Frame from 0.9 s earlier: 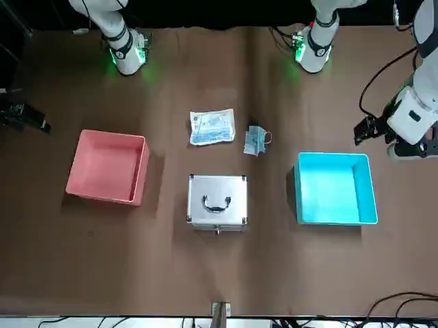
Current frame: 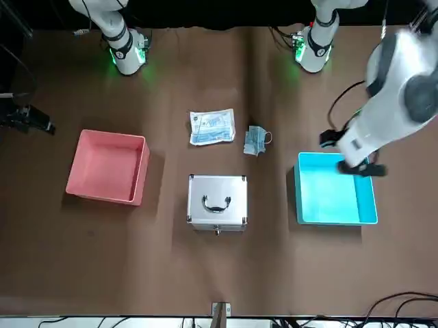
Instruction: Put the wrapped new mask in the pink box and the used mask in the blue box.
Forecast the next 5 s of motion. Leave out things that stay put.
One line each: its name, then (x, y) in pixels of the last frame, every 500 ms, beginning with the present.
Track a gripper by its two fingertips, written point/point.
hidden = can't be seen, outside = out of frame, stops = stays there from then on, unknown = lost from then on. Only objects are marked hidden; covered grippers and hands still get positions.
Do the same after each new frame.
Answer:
wrapped mask packet: (212, 127) (212, 127) (212, 127) (212, 127) (212, 127) (212, 127) (212, 127) (212, 127) (211, 128) (202, 132) (171, 132)
folded blue mask: (256, 140) (256, 140) (256, 140) (256, 140) (256, 141) (257, 145) (272, 161) (307, 180) (330, 188) (323, 185) (320, 184)
left gripper: (55, 128)/(53, 135) (82, 128)/(82, 136) (104, 138)/(104, 144) (133, 144)/(133, 150) (167, 139)/(167, 144) (190, 134)/(190, 139) (199, 130)/(199, 135) (203, 127)/(203, 132) (201, 127)/(201, 131) (192, 132)/(191, 136) (156, 134)/(155, 139)
right gripper: (320, 139)/(322, 147) (284, 140)/(284, 148) (259, 135)/(259, 142) (250, 129)/(250, 137) (250, 131)/(250, 136) (252, 135)/(252, 138) (268, 147)/(269, 150) (306, 164)/(307, 168) (330, 173)/(331, 177) (323, 175)/(324, 179) (326, 177)/(327, 183)

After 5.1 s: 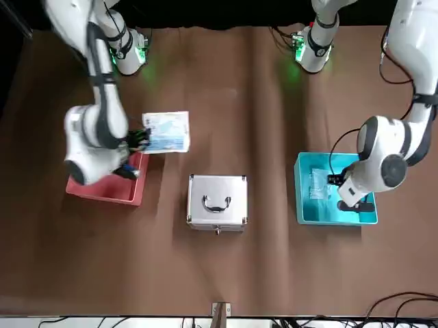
wrapped mask packet: (166, 132) (110, 143) (103, 151) (106, 155) (106, 165) (113, 170) stops
left gripper: (151, 135)/(150, 139) (95, 142)/(95, 145) (89, 150)/(89, 154) (93, 155)/(93, 158) (93, 161)/(93, 165) (93, 169)/(91, 174) (80, 162)/(79, 167) (62, 145)/(62, 151) (49, 133)/(49, 139) (42, 124)/(41, 130) (35, 116)/(33, 122)
right gripper: (327, 177)/(328, 183) (344, 160)/(346, 168) (362, 140)/(363, 149) (380, 137)/(381, 146) (378, 134)/(379, 143) (373, 130)/(374, 139) (370, 130)/(371, 139) stops

